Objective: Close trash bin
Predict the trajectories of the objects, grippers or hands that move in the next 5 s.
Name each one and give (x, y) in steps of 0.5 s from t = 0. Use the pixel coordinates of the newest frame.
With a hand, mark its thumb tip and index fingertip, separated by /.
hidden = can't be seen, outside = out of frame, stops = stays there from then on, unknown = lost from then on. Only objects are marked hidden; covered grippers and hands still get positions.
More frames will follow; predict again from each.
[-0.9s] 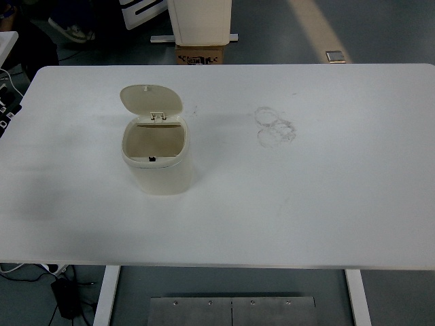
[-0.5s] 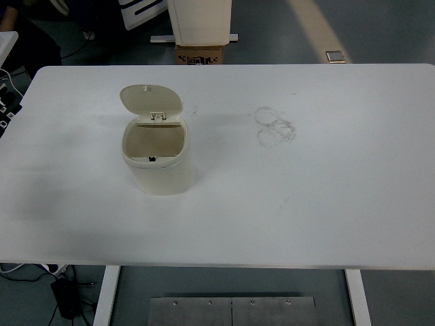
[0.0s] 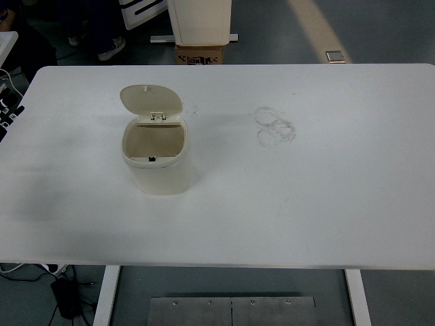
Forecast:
cream trash bin lid: (151, 101) (151, 101) (151, 101) (151, 101) (151, 101) (151, 101) (151, 101) (151, 101) (151, 101) (151, 103) (151, 111)
black and white robot hand: (23, 107)/(16, 96) (24, 109)/(16, 99) (24, 110)/(17, 99) (23, 103)/(16, 91) (30, 87)/(26, 72) (48, 60)/(39, 41) (107, 73)/(103, 54) (128, 87)/(124, 69) (130, 101)/(127, 80) (133, 117)/(133, 90) (131, 136)/(138, 106)

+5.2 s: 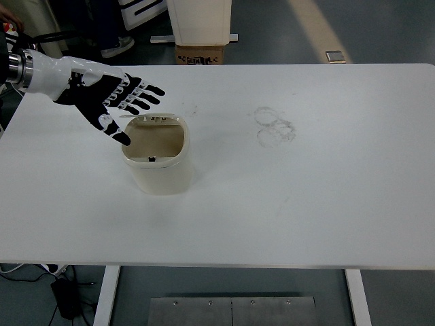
cream trash bin lid: (151, 115) (152, 125) (154, 134) (154, 137) stops
black and white robot hand: (129, 144)/(139, 113) (128, 156)/(138, 127) (130, 168)/(140, 140) (139, 175)/(149, 145) (139, 177)/(149, 147) (138, 171)/(148, 142) (132, 128)/(141, 101) (116, 45)/(131, 27) outside (37, 66)/(45, 46) (8, 109)/(16, 95)

